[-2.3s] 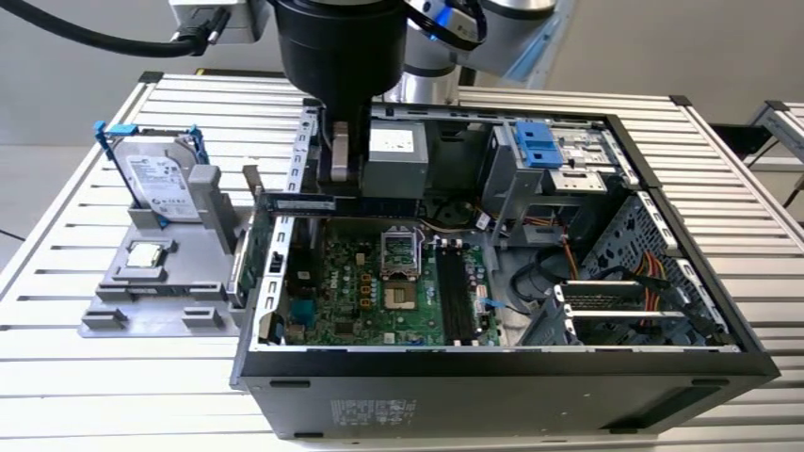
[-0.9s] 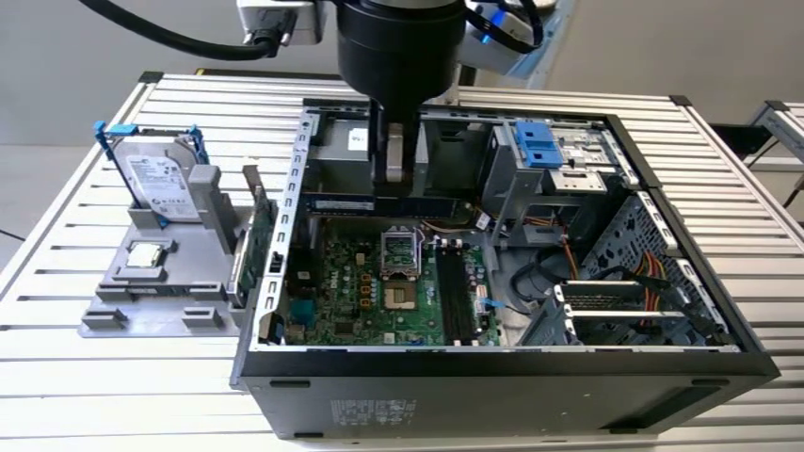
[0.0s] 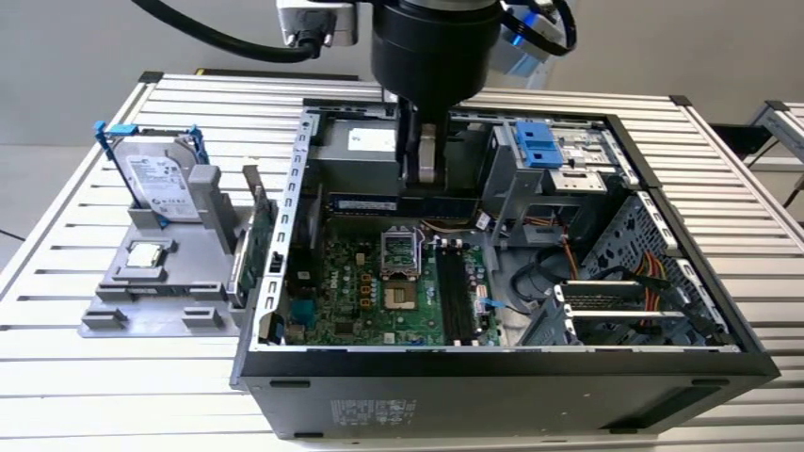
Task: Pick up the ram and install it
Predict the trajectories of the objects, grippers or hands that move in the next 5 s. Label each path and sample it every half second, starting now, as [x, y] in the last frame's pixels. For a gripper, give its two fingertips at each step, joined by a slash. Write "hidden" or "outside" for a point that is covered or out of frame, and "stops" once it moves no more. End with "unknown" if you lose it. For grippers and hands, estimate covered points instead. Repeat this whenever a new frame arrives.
black RAM stick: [404, 206] [416, 206] [428, 206] [441, 207] [453, 207] [464, 207] [475, 207] [486, 207] [498, 207] [503, 207] [509, 207]
gripper: [410, 206]/[410, 206] [421, 206]/[421, 206] [432, 206]/[432, 206] [444, 206]/[444, 206] [455, 206]/[455, 206] [465, 206]/[465, 206] [476, 206]/[476, 206] [486, 206]/[486, 206] [496, 207]/[496, 207] [507, 207]/[507, 207] [515, 207]/[515, 207]

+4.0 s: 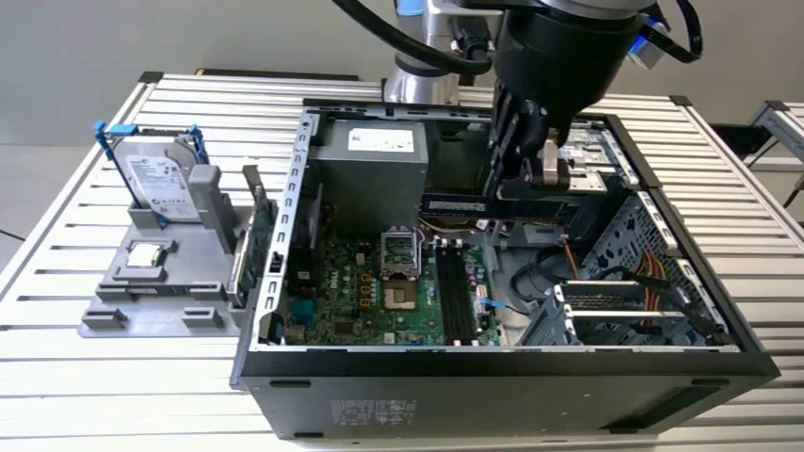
black RAM stick: [498, 207] [503, 207] [509, 207] [515, 207] [516, 205] [513, 201] [511, 197] [510, 193] [509, 190] stops
gripper: [496, 207]/[496, 207] [507, 207]/[507, 207] [515, 207]/[515, 207] [518, 207]/[518, 207] [517, 206]/[517, 206] [516, 201]/[516, 201] [514, 197]/[514, 197] [513, 193]/[513, 193] [512, 189]/[512, 189] stops

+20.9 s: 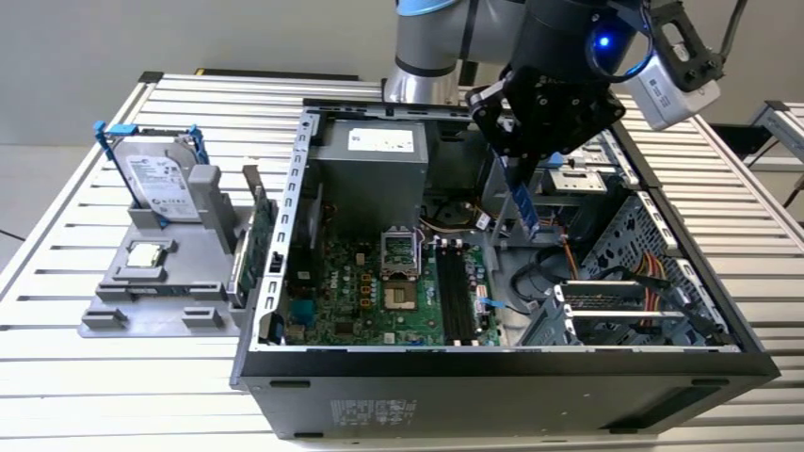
black RAM stick: [516, 183] [516, 184] [516, 187] [515, 192] [513, 196] [511, 200] [510, 203] [508, 208] [506, 213] [505, 220] [503, 225]
gripper: [517, 182]/[517, 182] [517, 182]/[517, 182] [516, 183]/[516, 183] [514, 189]/[514, 189] [513, 193]/[513, 193] [512, 196]/[512, 196] [511, 200]/[511, 200] [510, 204]/[510, 204] [508, 209]/[508, 209] [506, 214]/[506, 214] [505, 218]/[505, 218]

